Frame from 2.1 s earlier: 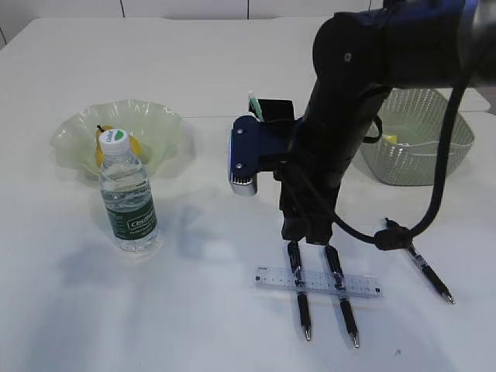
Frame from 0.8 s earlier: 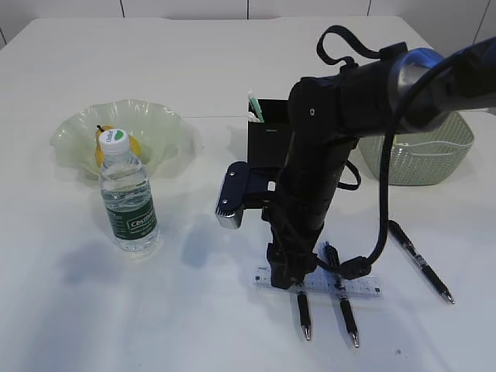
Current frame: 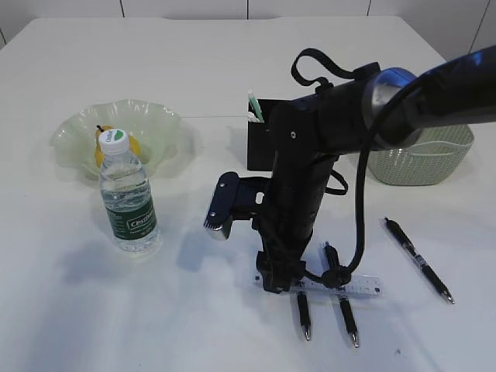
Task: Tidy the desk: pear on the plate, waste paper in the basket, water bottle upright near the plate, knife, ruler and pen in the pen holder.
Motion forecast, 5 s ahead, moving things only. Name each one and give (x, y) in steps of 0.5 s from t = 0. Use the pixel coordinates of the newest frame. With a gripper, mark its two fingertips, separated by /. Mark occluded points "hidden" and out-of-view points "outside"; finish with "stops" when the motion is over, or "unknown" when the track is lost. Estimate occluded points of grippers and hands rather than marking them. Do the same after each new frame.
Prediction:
clear plastic ruler: (319, 282) (319, 282) (318, 282) (318, 281) (319, 281) (307, 271) (294, 246) (302, 193) (320, 127) (303, 85) (291, 59)
robot's right gripper: (271, 288)/(274, 255) (273, 290)/(276, 257) (273, 290)/(275, 261) (273, 286)/(275, 265) (273, 285)/(275, 265) (268, 282)/(270, 263) (246, 248)/(250, 230) (252, 200)/(258, 183) (279, 110)/(290, 96) (269, 57)/(284, 45) (268, 25)/(287, 19)

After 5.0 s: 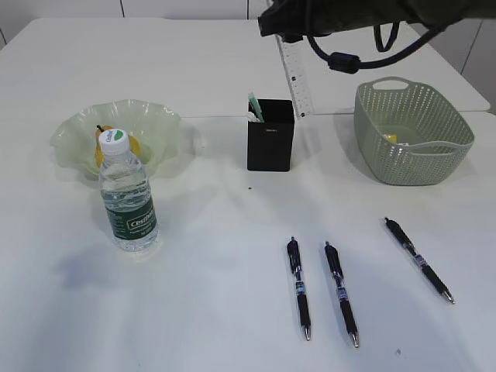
clear plastic ruler: (291, 59) (280, 60) (272, 66) (271, 86) (271, 102) (268, 113) stops
robot's right gripper: (268, 23)/(286, 17) (268, 37)/(286, 34) (257, 30)/(275, 28) (258, 54)/(274, 52) (259, 65)/(275, 64) (253, 65)/(277, 64) (235, 14)/(261, 13) (284, 44)/(312, 38) (347, 92)/(378, 81) (384, 190)/(413, 176) (413, 197)/(442, 186)

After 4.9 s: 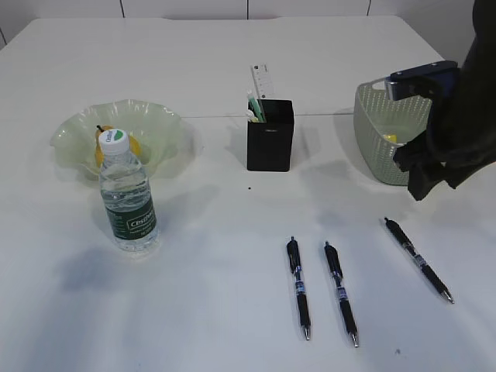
black pen: (419, 260) (419, 260) (419, 260) (419, 260) (416, 262) (399, 233) (381, 153) (340, 86) (293, 67) (275, 61) (271, 99)
robot's right gripper: (416, 192)/(446, 181) (402, 227)/(429, 216) (393, 243)/(418, 233) (389, 250)/(413, 241) (395, 247)/(405, 243) (387, 224)/(394, 222) (365, 129)/(372, 127) (333, 66)/(340, 65) (286, 51)/(293, 50) (269, 45)/(276, 44) (265, 80)/(273, 80)

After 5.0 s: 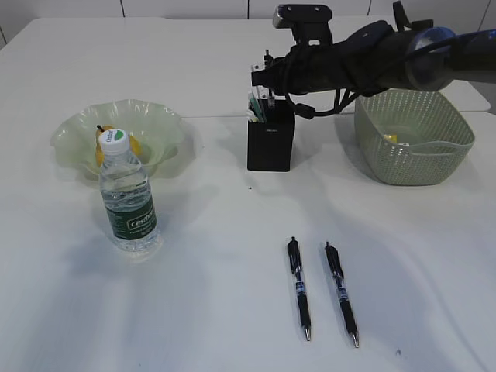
black pen: (271, 99) (267, 124) stops
black pen: (342, 294) (342, 294) (342, 294) (342, 294) (342, 294) (342, 294) (342, 294) (342, 294) (342, 294) (342, 294) (332, 258)
robot's right gripper: (265, 80)/(273, 80) (252, 65)/(274, 63) (259, 10)/(284, 10) (324, 79)/(354, 77) (335, 206)/(367, 201) (328, 244)/(361, 242) (308, 265)/(340, 263) (314, 258)/(344, 255) (315, 264)/(345, 261) (316, 267)/(343, 264) (325, 266)/(334, 265)

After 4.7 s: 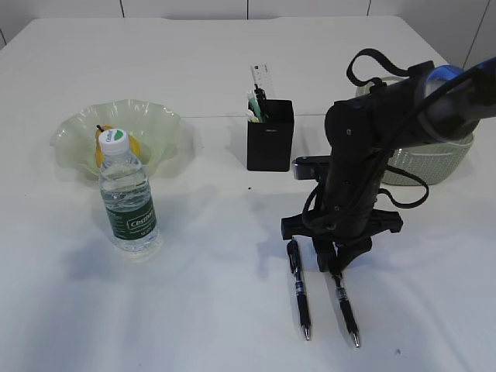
black pen: (342, 294) (325, 231) (307, 170) (288, 118) (268, 66) (268, 76) (270, 107) (272, 121) stops
robot's right gripper: (321, 267)/(338, 265) (325, 261)/(335, 260) (292, 128)/(301, 127) (266, 17)/(275, 15) (254, 31)/(262, 29) (262, 45)/(270, 43) (257, 72)/(270, 69) (265, 60)/(287, 55) (295, 68)/(320, 64) (289, 123)/(316, 120) (265, 171)/(292, 169)

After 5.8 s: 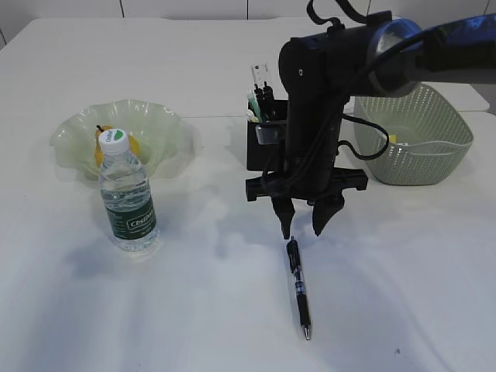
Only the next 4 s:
robot's right gripper: (284, 232)/(311, 228) (268, 255)/(296, 249) (271, 257)/(299, 251) (272, 254)/(300, 249) (285, 249)/(313, 245) (285, 263)/(313, 258) (285, 267)/(314, 262) (278, 260)/(305, 255) (278, 263)/(305, 258)

